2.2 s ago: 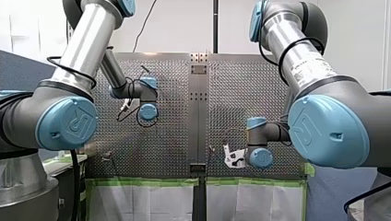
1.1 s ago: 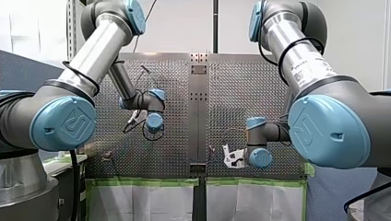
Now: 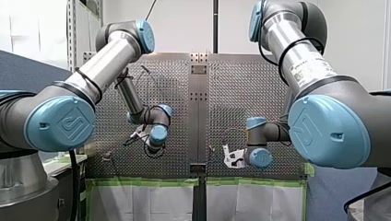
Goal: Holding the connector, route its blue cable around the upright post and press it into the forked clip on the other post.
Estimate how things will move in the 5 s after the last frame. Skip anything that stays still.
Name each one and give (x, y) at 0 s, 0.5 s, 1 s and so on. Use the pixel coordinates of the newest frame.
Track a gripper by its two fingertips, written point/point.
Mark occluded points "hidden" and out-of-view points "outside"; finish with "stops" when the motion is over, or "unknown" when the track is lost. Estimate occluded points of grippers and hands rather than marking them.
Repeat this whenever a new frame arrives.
left gripper: (152, 150)/(160, 155) (156, 156)/(164, 161) (167, 160)/(175, 162) (177, 162)/(184, 161) (185, 163)/(190, 160) (189, 163)/(193, 158) (191, 161)/(195, 156) (192, 159)/(196, 154) stops
right gripper: (248, 156)/(250, 156) (248, 156)/(250, 156) (248, 156)/(250, 156) (246, 155)/(248, 155) (244, 154)/(246, 154) (243, 153)/(244, 153) (240, 151)/(242, 151) (238, 148)/(240, 148) stops

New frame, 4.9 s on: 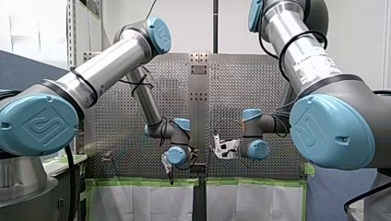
left gripper: (193, 157)/(197, 151) (196, 159)/(199, 153) (199, 162)/(202, 156) (200, 162)/(203, 156) (201, 160)/(204, 155) (202, 158)/(205, 153) (203, 158)/(205, 154) (200, 156)/(202, 153) stops
right gripper: (237, 148)/(239, 148) (240, 153)/(241, 153) (242, 157)/(244, 157) (245, 159)/(246, 159) (247, 159)/(249, 159) (249, 159)/(251, 159) (252, 158)/(254, 158) (255, 155)/(257, 155) (257, 154)/(259, 154) (258, 152)/(260, 152) (259, 150)/(261, 150)

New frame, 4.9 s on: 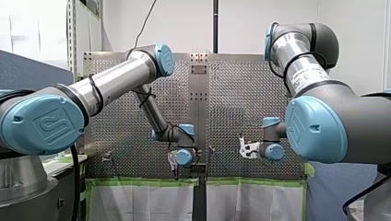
left gripper: (197, 156)/(199, 153) (198, 156)/(200, 154) (200, 157)/(202, 154) (201, 157)/(203, 155) (202, 156)/(204, 154) (204, 152)/(206, 149) (211, 153)/(213, 151) (212, 153)/(214, 151) (212, 153)/(215, 148) (213, 148)/(216, 140) (215, 141)/(218, 132)

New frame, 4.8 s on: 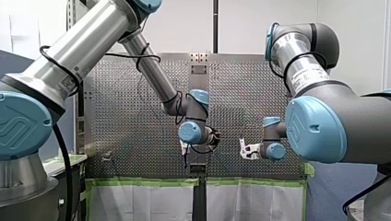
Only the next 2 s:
left gripper: (216, 142)/(219, 134) (214, 138)/(218, 129) (201, 132)/(204, 124) (188, 127)/(191, 118) (177, 122)/(180, 113)

